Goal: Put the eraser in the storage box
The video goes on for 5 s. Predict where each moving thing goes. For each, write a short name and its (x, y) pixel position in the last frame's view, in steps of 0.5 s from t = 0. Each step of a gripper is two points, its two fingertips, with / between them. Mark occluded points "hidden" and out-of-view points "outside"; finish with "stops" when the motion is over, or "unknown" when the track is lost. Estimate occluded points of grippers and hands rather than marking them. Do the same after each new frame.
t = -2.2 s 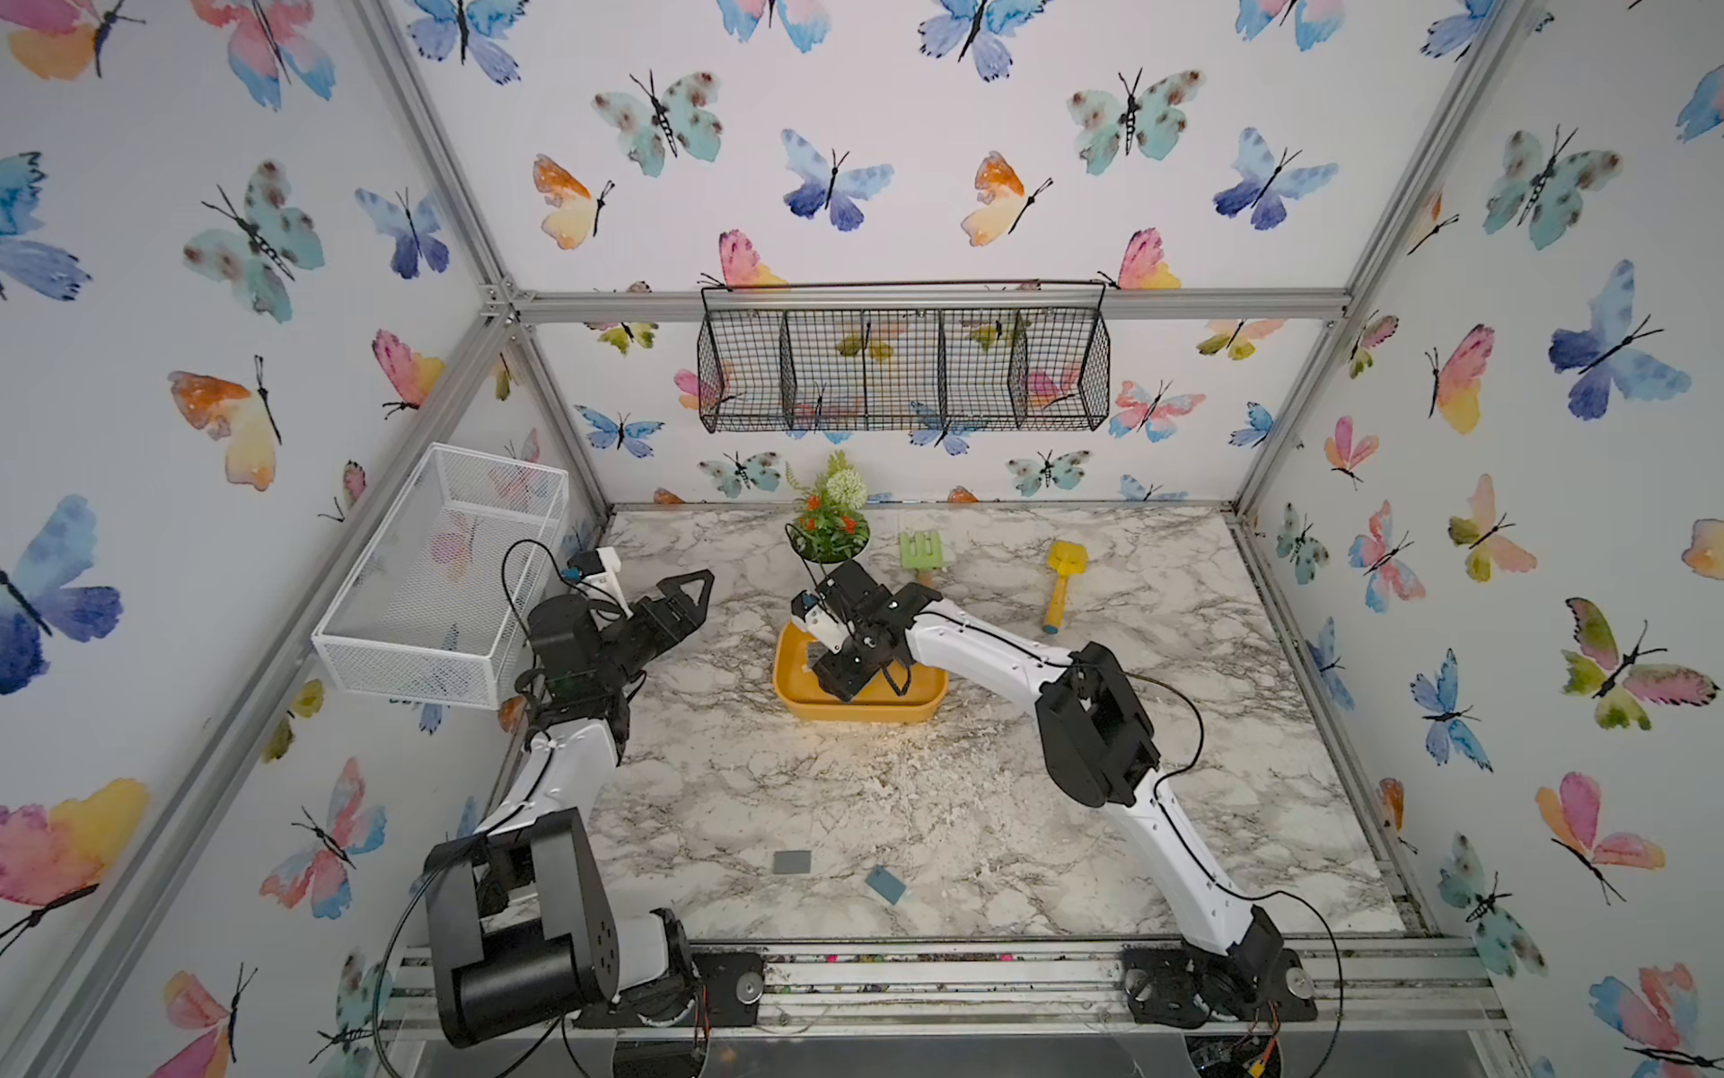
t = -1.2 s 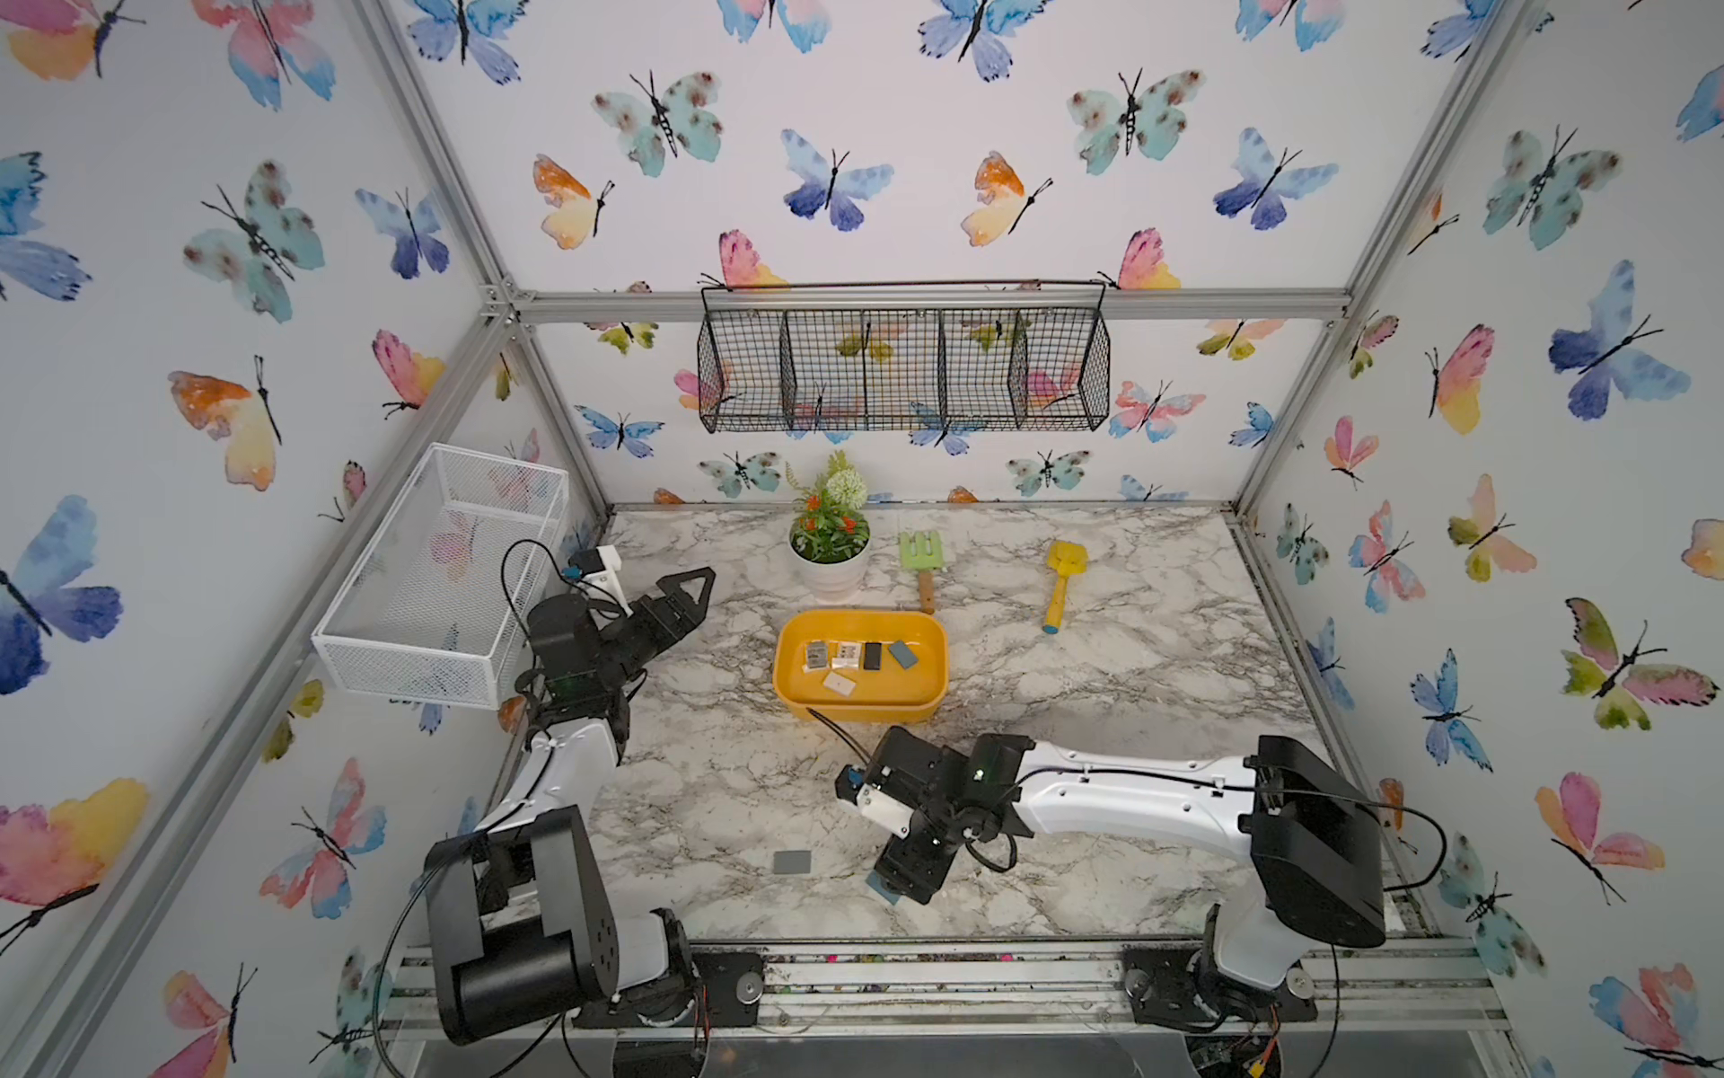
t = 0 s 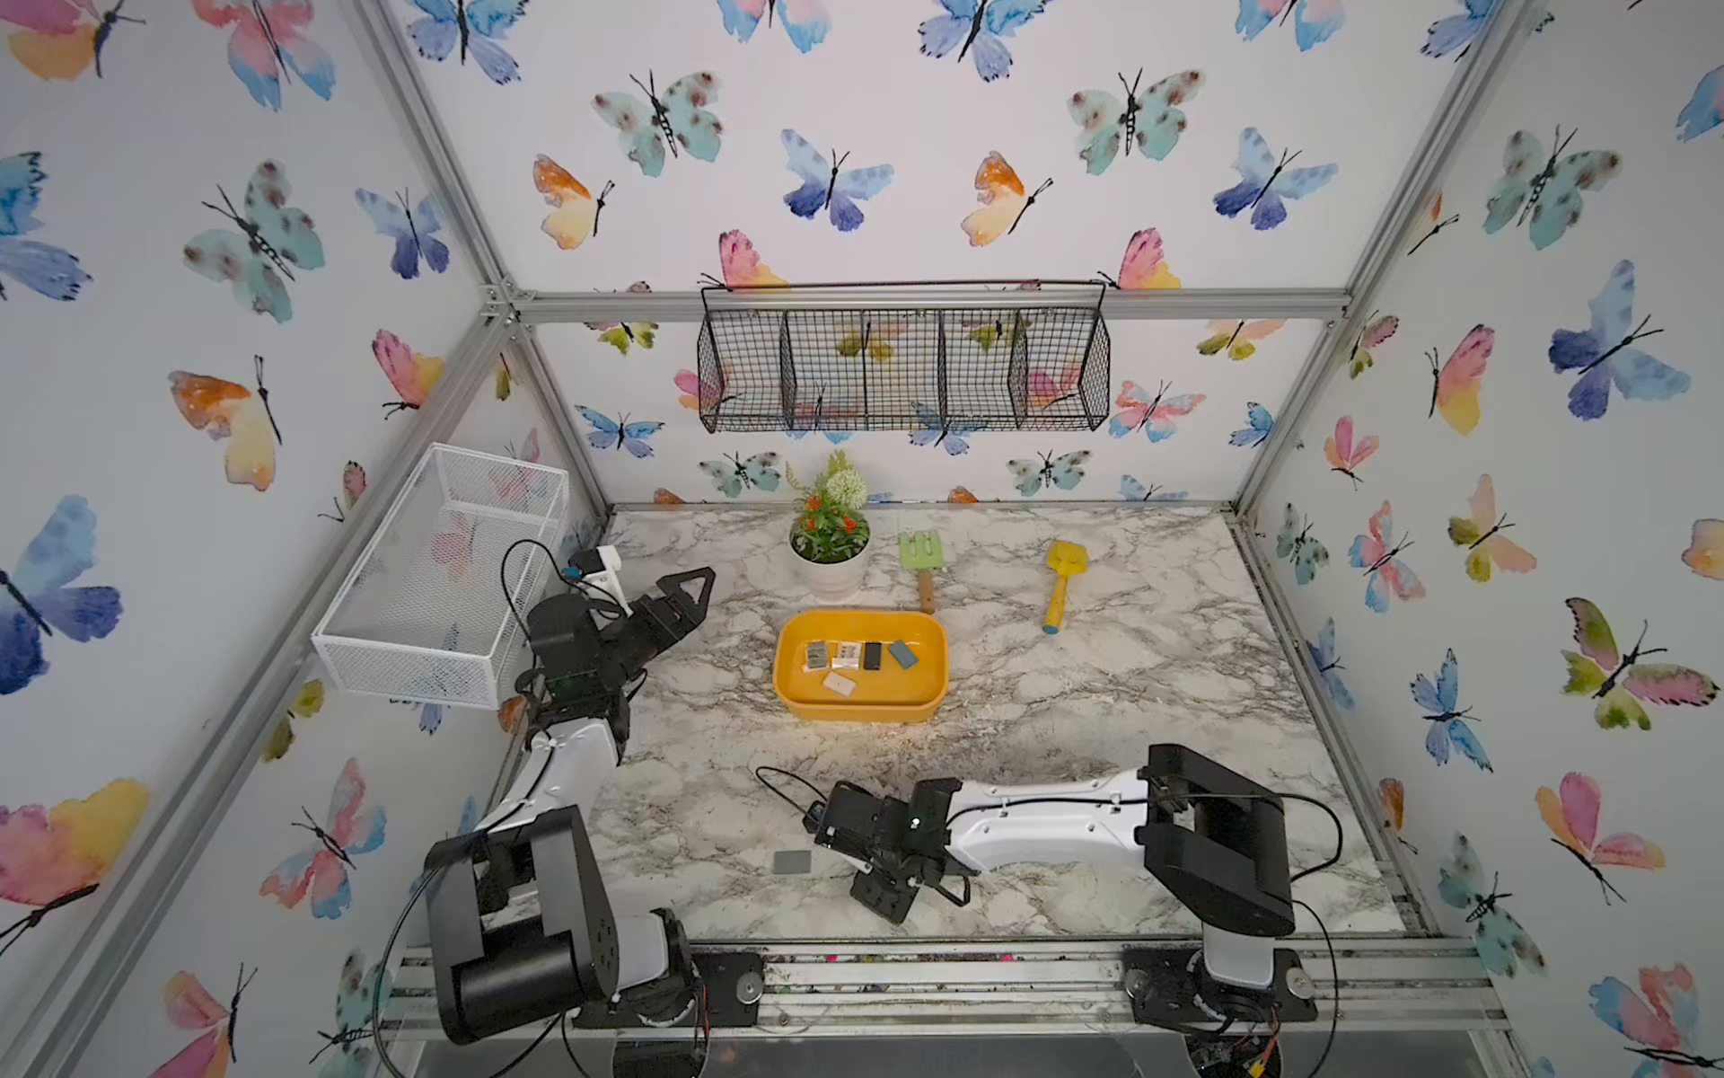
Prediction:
robot's right gripper: (875, 891)/(885, 874) (864, 744)/(874, 732) (859, 662)/(869, 653) (861, 677)/(871, 669) (872, 703)/(884, 692) (860, 697)/(887, 672) (848, 702)/(882, 657) (803, 839)/(823, 776) (793, 881)/(809, 817) (793, 887)/(806, 829) (794, 870)/(799, 846)

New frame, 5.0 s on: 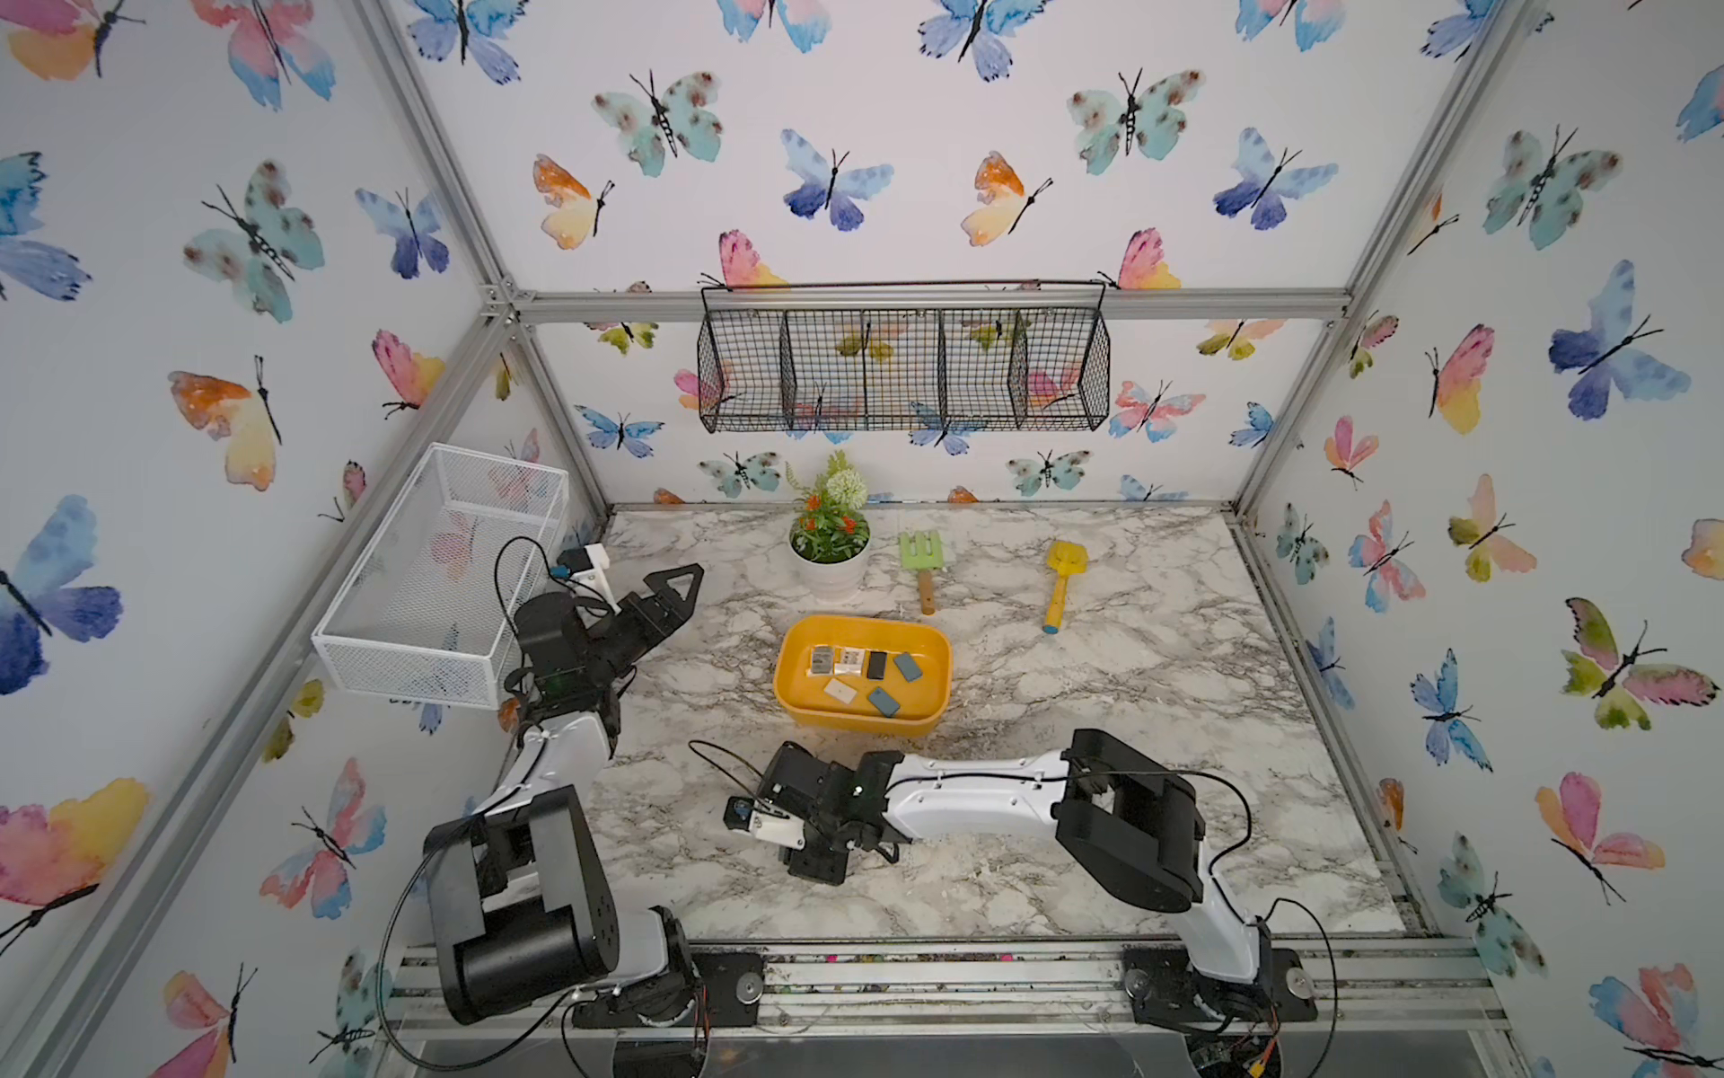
gray eraser: (795, 860) hidden hidden hidden hidden hidden hidden hidden (927, 703) stops
robot's left gripper: (666, 595)/(698, 568) (665, 595)/(697, 568) (666, 596)/(698, 569) (670, 604)/(700, 575) (672, 605)/(703, 577) (673, 605)/(703, 577) (673, 605)/(703, 577) (673, 605)/(703, 577) (671, 607)/(704, 580) (660, 625)/(712, 606) (632, 653)/(693, 632)
robot's right gripper: (794, 870)/(799, 846) (799, 823)/(805, 805) (853, 668)/(863, 656) (893, 677)/(903, 667) (906, 691)/(916, 682) (914, 706)/(924, 697) (916, 706)/(933, 690) (893, 689)/(932, 655) (922, 643)/(977, 612) (1093, 604)/(1164, 604) (1134, 659)/(1203, 670)

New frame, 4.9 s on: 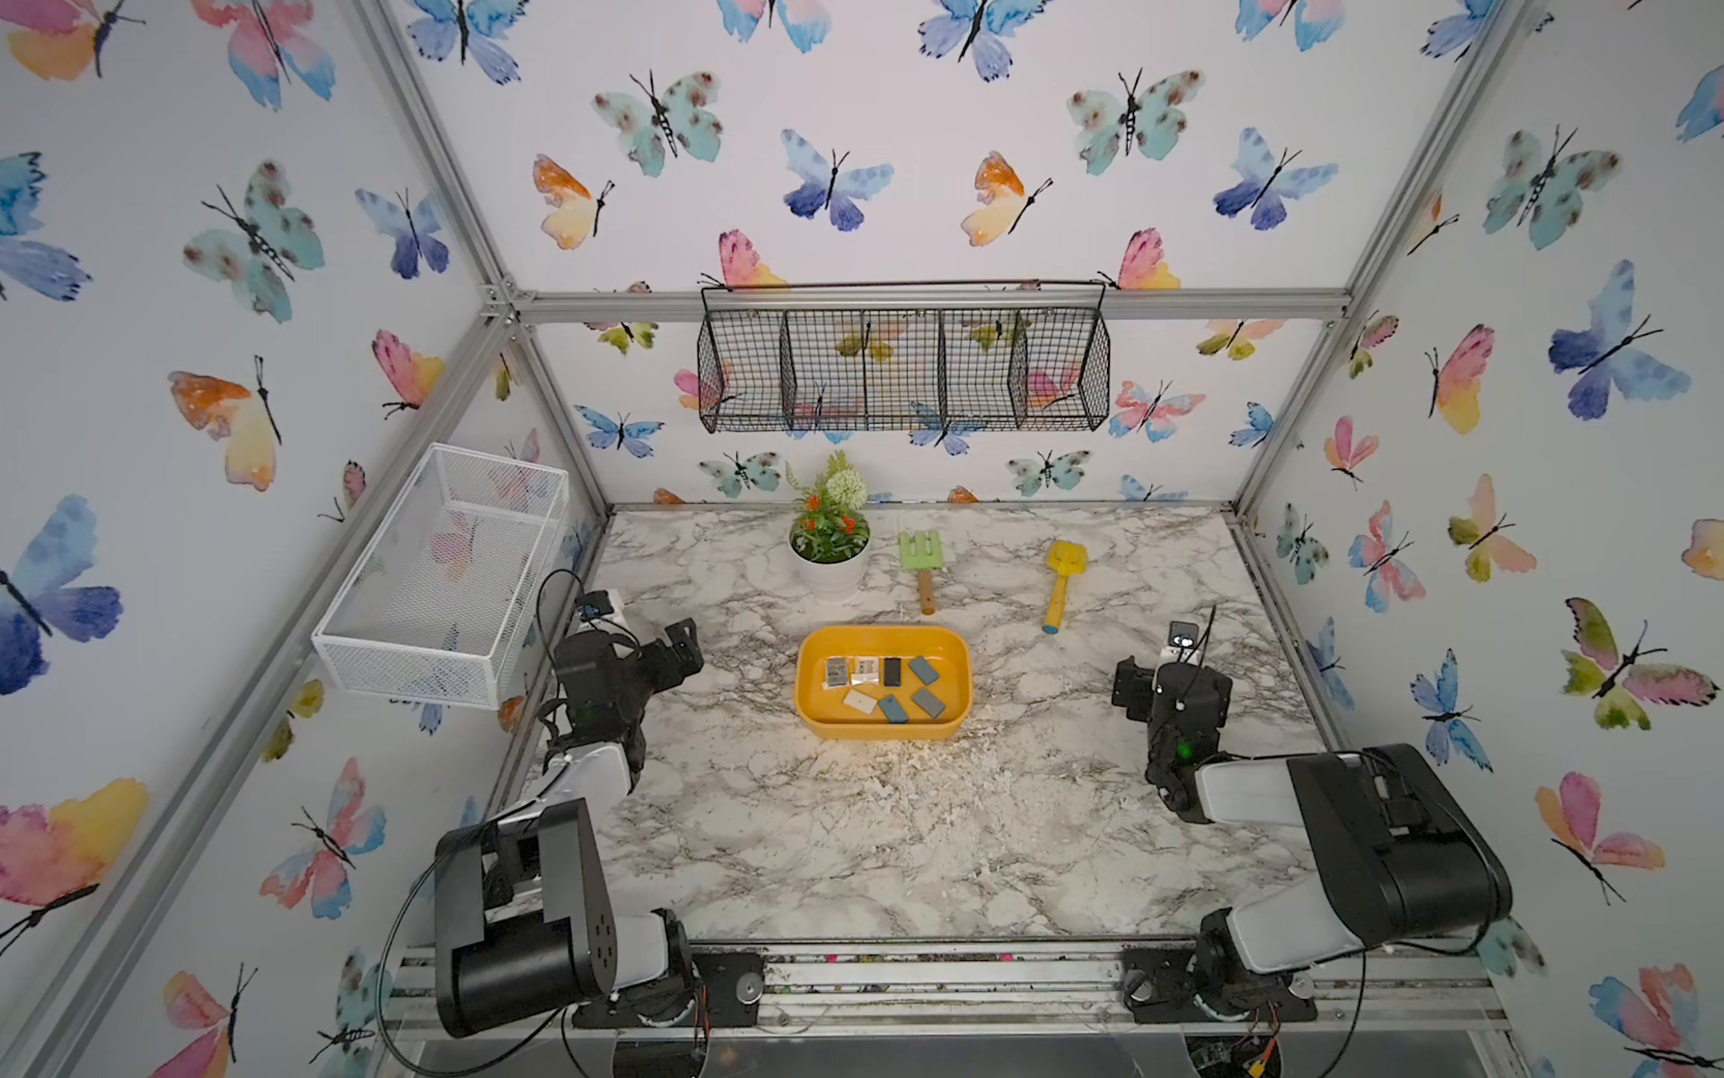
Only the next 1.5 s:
robot's left gripper: (634, 644)/(694, 623) (631, 661)/(696, 644) (667, 674)/(736, 671) (665, 665)/(734, 662)

